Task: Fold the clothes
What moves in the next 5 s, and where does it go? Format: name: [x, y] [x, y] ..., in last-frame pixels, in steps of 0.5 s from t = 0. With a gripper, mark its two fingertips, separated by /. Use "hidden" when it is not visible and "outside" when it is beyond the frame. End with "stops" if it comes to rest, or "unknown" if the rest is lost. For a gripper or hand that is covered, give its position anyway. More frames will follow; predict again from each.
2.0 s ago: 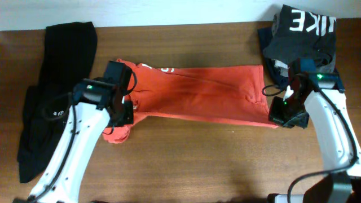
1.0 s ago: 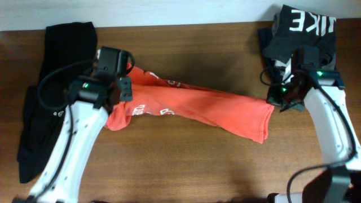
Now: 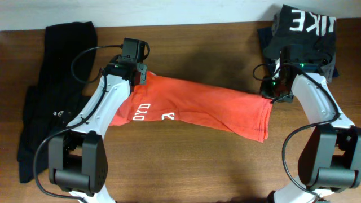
red T-shirt with white lettering: [186, 104] [186, 104] [186, 104] [186, 104] [188, 104] [197, 105] [201, 105] [198, 104] [195, 104] [190, 104] [185, 103]
robot's left gripper: [124, 71]/[133, 71] [110, 81]/[137, 85] [104, 73]/[133, 77] [105, 73]/[134, 77] [105, 74]/[134, 78] [105, 74]/[134, 78] [105, 74]/[134, 78] [108, 75]/[136, 78] stops
robot's right gripper: [263, 94]/[270, 96] [259, 103]/[275, 108] [256, 114]/[272, 118] [255, 121]/[270, 125] [266, 122]/[266, 123] [290, 108]/[290, 108] [273, 102]/[273, 102] [287, 107]/[287, 107] [278, 105]/[278, 105] [238, 98]/[238, 98] [213, 97]/[215, 97]

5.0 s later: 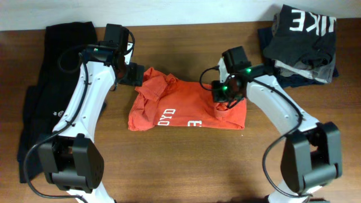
red T-shirt with white lettering: [185, 103] [185, 103] [185, 103] [185, 103] [185, 103] [185, 103] [185, 103] [177, 101] [164, 98] [162, 97] [162, 96]
robot's left gripper: [110, 76]/[137, 79] [110, 76]/[138, 79] [111, 76]/[139, 79] [111, 75]/[139, 79] [112, 76]/[140, 80] [129, 87]/[152, 95] [133, 99]/[150, 107] [151, 104]/[151, 104] [127, 93]/[127, 93] [128, 94]/[129, 94] [126, 85]/[126, 85]
robot's right gripper: [213, 97]/[215, 97] [192, 95]/[209, 92] [211, 96]/[227, 97] [209, 91]/[213, 92] [191, 90]/[207, 92] [212, 84]/[230, 86] [217, 89]/[234, 90] [218, 88]/[234, 88] [224, 89]/[239, 91] [215, 94]/[215, 94] [212, 105]/[212, 105]

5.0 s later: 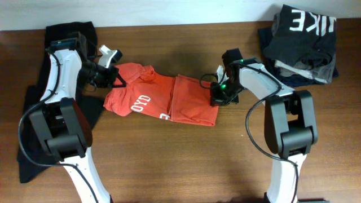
red T-shirt with white lettering: [162, 96] [175, 98] [185, 102] [189, 103] [190, 102] [190, 101] [190, 100] [190, 101] [194, 99] [200, 97] [200, 96]
robot's left gripper: [126, 85]/[126, 85] [151, 85]/[152, 85] [192, 100]/[193, 100] [194, 100]/[194, 100] [198, 92]/[213, 105] [215, 52]/[232, 68] [128, 16]/[154, 19] [103, 24]/[131, 25] [102, 24]/[131, 26] [102, 26]/[131, 27] [98, 26]/[128, 28]
robot's right gripper: [212, 105]/[212, 105] [211, 105]/[211, 105] [211, 106]/[211, 106] [219, 96]/[219, 96] [251, 74]/[251, 74] [251, 74]/[251, 74] [207, 80]/[217, 80] [172, 77]/[189, 70] [194, 79]/[194, 79] [218, 76]/[231, 75] [209, 72]/[227, 72]

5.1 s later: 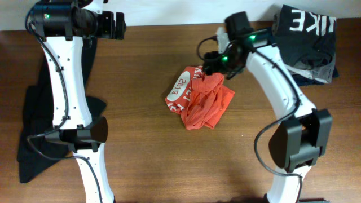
robot's right gripper: [202, 70]/[221, 69] [189, 84]/[204, 84] [226, 92]/[226, 92] [239, 96]/[256, 98] [213, 96]/[231, 94] [198, 115]/[210, 114] [216, 121]/[216, 121] [227, 126]/[231, 127] [214, 118]/[233, 122] [207, 102]/[226, 108] [209, 100]/[229, 110]

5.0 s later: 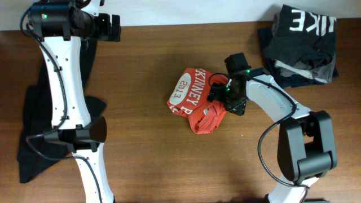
red T-shirt with white lettering: [200, 99] [197, 95] [194, 91] [199, 77] [224, 58] [260, 40] [296, 21] [310, 21] [310, 31] stops
robot's right gripper: [209, 100]/[229, 110] [208, 102]/[227, 112] [208, 98]/[216, 102] [203, 87]/[204, 88] [235, 23]/[236, 24] outside [320, 4]/[321, 5] [318, 23]/[320, 27] [318, 48]/[328, 65] [342, 15]/outside [306, 26]/[332, 27]

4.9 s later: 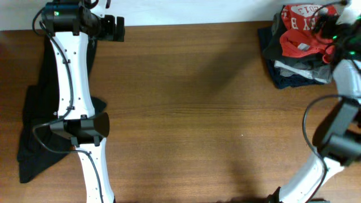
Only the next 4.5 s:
robot's right gripper: [315, 16]/[344, 17] [296, 33]/[321, 34] outside [243, 17]/outside [201, 50]/[208, 22] [227, 45]/[255, 31] [266, 74]/[303, 64] [251, 118]/[281, 112] [245, 126]/[274, 119] [246, 126]/[275, 120]

